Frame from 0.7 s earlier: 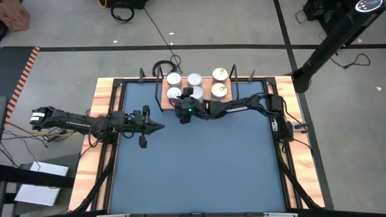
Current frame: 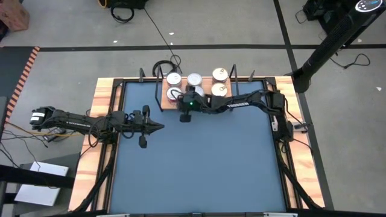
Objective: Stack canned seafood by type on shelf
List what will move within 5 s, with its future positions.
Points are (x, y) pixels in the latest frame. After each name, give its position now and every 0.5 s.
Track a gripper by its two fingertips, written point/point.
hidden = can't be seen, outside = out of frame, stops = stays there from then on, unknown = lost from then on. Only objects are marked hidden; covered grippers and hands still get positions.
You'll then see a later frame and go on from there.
robot's left gripper: (164, 127)/(164, 127) (164, 127)/(164, 127) (164, 127)/(164, 127) (164, 127)/(164, 127) (164, 126)/(164, 127) (164, 126)/(164, 127) (160, 128)/(160, 128) (153, 122)/(153, 122) (151, 116)/(151, 117) stops
robot's right gripper: (177, 102)/(178, 101) (177, 100)/(177, 100) (175, 111)/(175, 111) (184, 115)/(184, 115) (209, 116)/(209, 116) (228, 121)/(228, 121) (234, 121)/(234, 121) (236, 120)/(236, 120) (237, 116)/(237, 116) (238, 115)/(238, 115) (240, 112)/(240, 112)

